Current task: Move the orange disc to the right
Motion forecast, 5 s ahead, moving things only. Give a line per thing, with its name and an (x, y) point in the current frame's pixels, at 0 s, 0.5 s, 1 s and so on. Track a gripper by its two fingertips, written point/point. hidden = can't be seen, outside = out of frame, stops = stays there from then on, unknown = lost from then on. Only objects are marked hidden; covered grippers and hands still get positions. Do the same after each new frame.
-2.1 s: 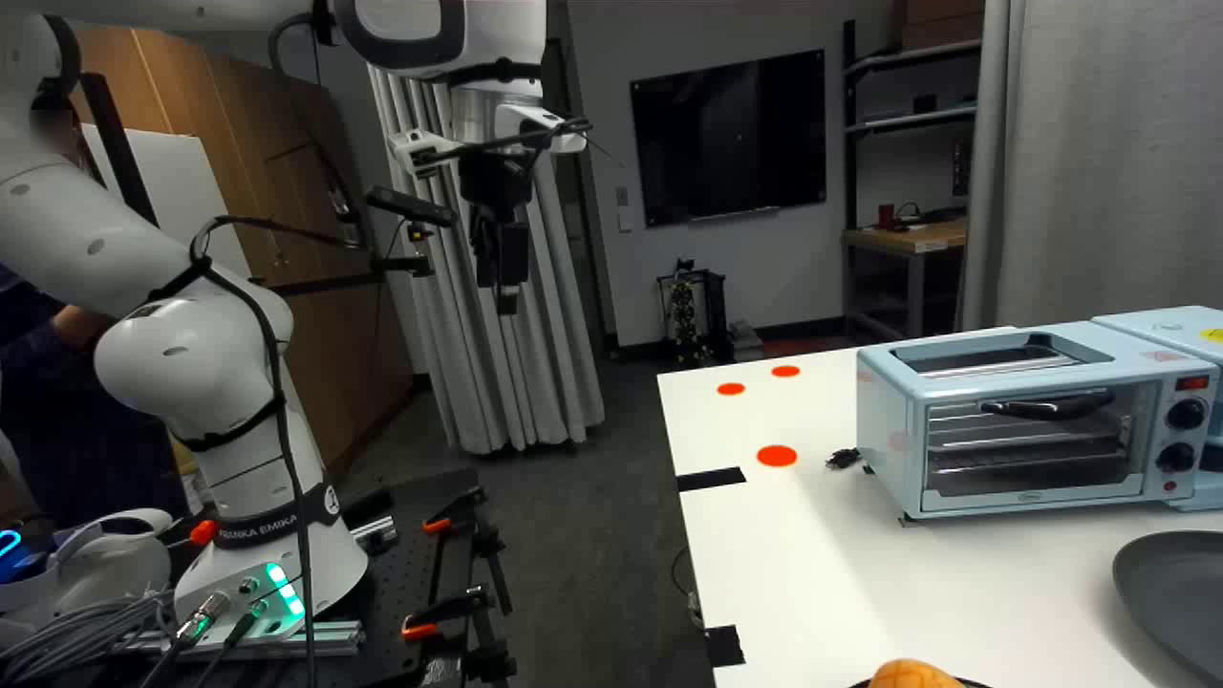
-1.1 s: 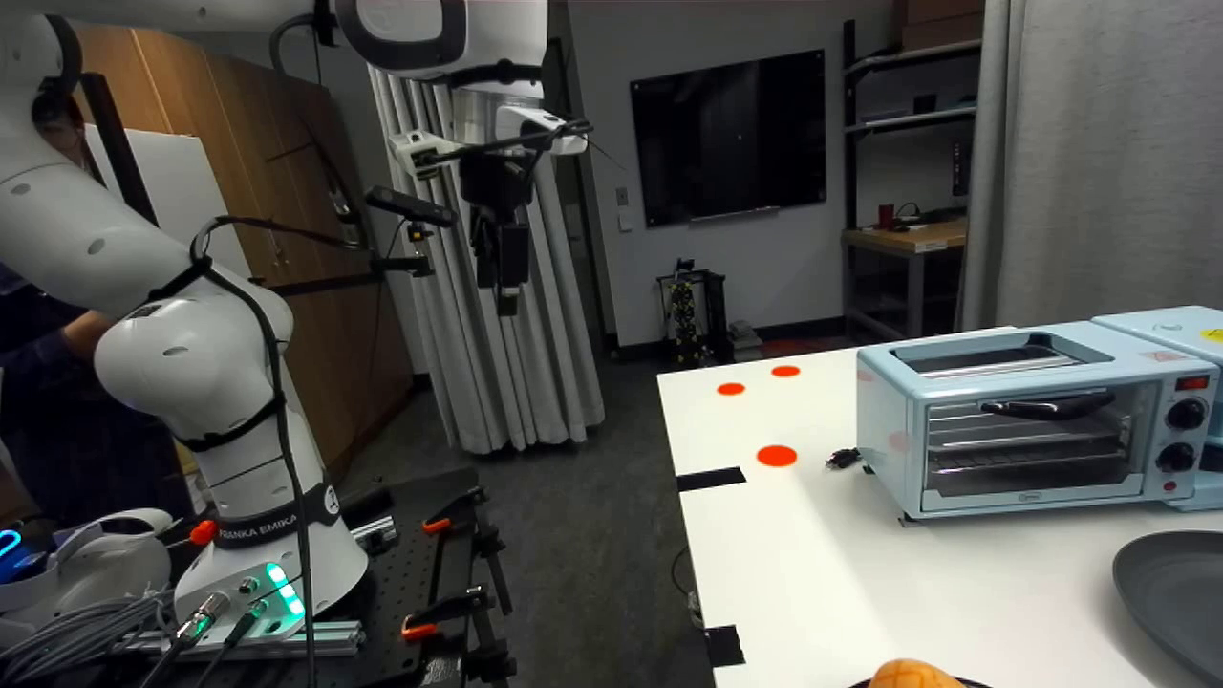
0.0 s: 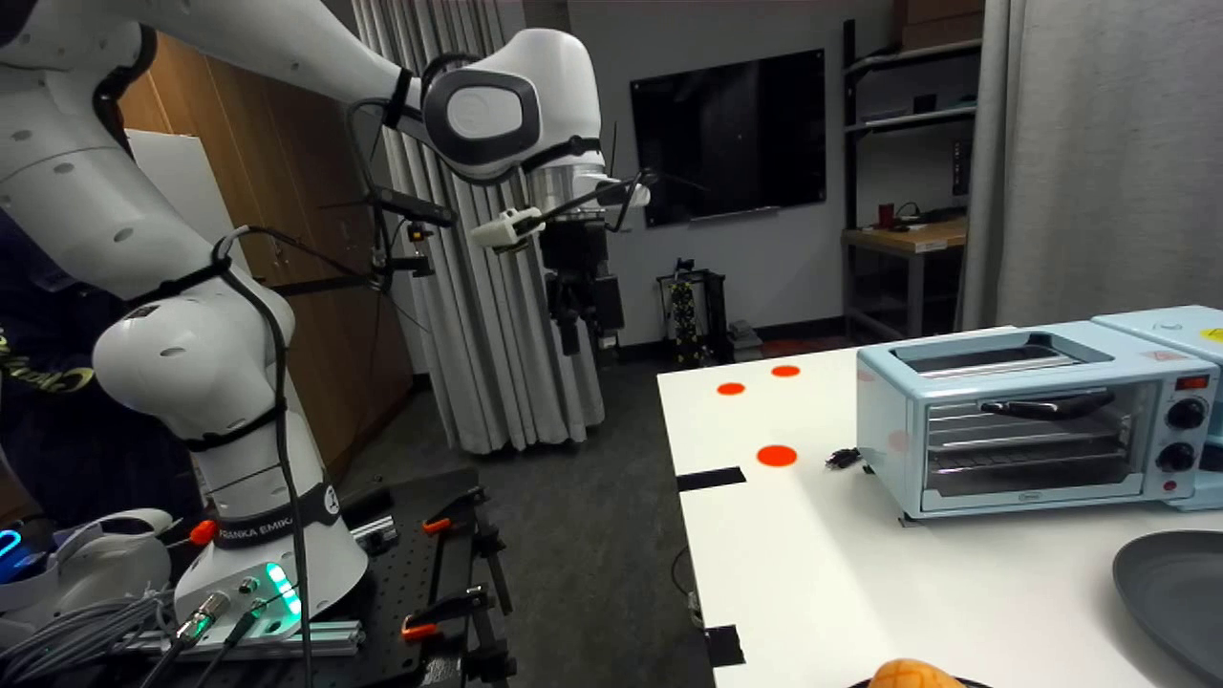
gripper: (605, 366)/(573, 355) (618, 375)/(584, 364) (637, 384)/(600, 374) (682, 400)/(637, 390) (720, 401)/(673, 392) (742, 398)/(695, 389) (750, 395)/(703, 387) (774, 393)/(729, 383) (769, 410)/(731, 395) (782, 420)/(748, 401) (787, 435)/(757, 414)

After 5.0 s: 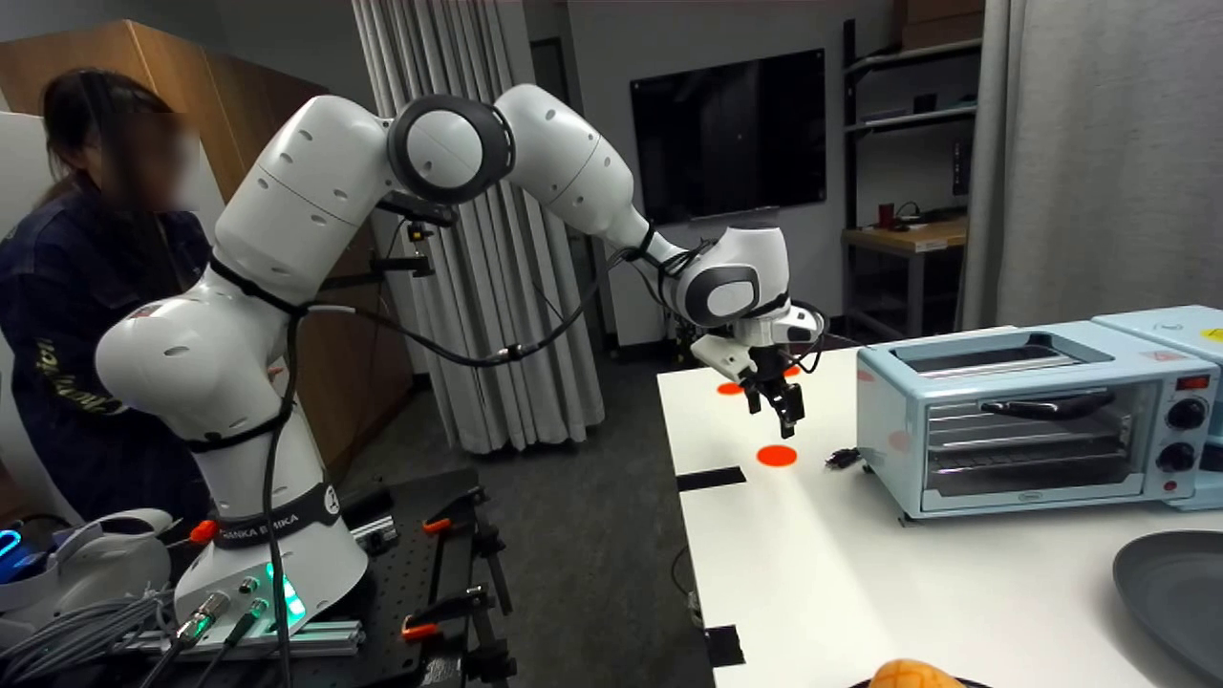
gripper: (787, 435)/(757, 414) (788, 436)/(758, 415) (781, 452)/(750, 429) (782, 460)/(750, 439) (784, 463)/(751, 444) (787, 463)/(753, 446) (792, 461)/(757, 445) (797, 462)/(762, 446) (797, 460)/(769, 448) (802, 461)/(774, 449) (804, 466)/(778, 453)

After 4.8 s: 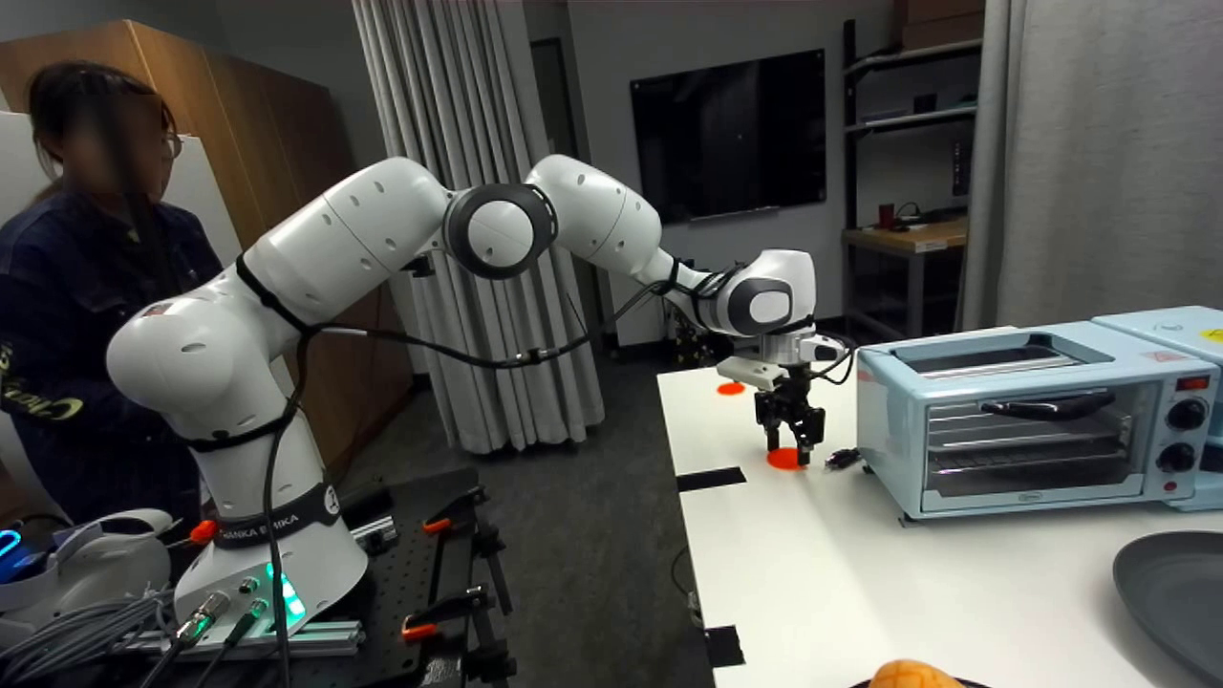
orange disc: (787, 459) (792, 462) (796, 458) (802, 451) (813, 447) (823, 444) (821, 437) (817, 436) (830, 441) (873, 454) (910, 471)
gripper: (803, 464)/(776, 451) (805, 468)/(781, 455) (809, 465)/(787, 450) (812, 460)/(793, 442) (820, 456)/(808, 435) (829, 458)/(824, 435) (823, 448)/(820, 425) (819, 448)/(817, 425) (829, 452)/(828, 427) (872, 471)/(884, 437) (891, 498)/(919, 454)

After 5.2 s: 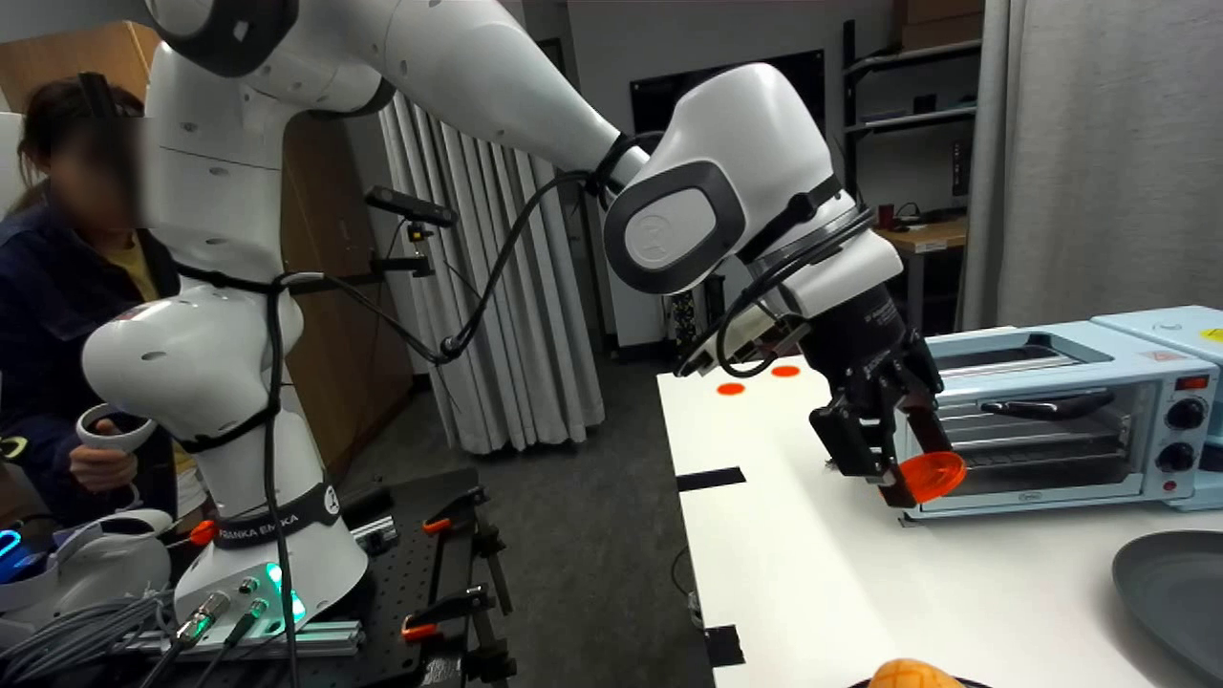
orange disc: (925, 478) (962, 518) (980, 541) (996, 529) (1000, 542) (1008, 634) (1016, 677) (1022, 686) hidden hidden hidden
gripper: (906, 503)/(938, 455) (935, 549)/(982, 492) (947, 573)/(1003, 513) (963, 562)/(1024, 502) (966, 563)/(1026, 503) (963, 666)/(1043, 610) outside/(1066, 680) outside outside outside outside

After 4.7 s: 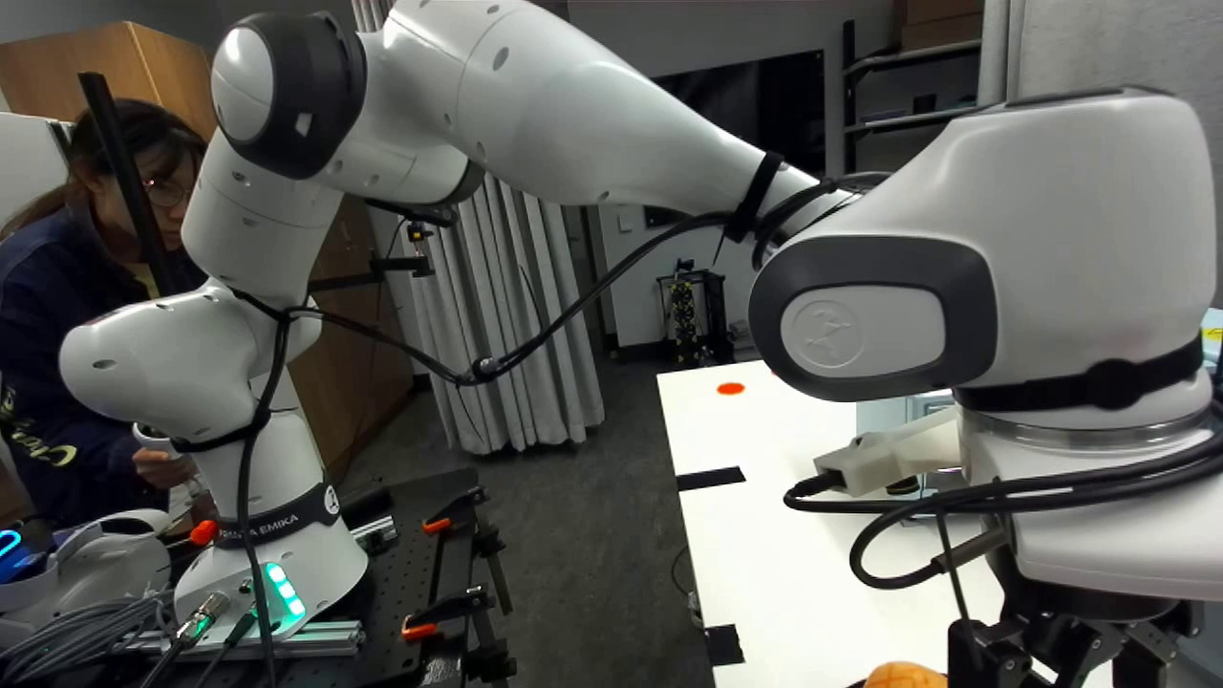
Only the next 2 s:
gripper: outside outside outside/(1089, 667) outside/(1009, 635) (925, 686)/(977, 616)

